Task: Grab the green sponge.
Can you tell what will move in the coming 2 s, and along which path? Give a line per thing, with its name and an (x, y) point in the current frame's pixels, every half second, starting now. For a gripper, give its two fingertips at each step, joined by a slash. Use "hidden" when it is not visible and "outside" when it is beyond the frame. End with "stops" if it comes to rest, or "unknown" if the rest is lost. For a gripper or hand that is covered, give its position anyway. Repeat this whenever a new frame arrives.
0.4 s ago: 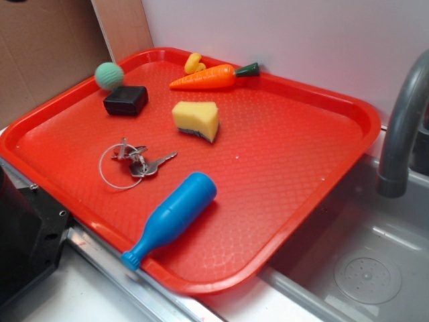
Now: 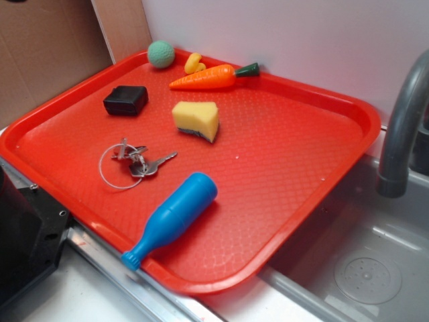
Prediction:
robot's right gripper: outside (61, 40)/(89, 67) (167, 80)/(177, 108) (182, 94)/(182, 125) (203, 117)/(205, 137)

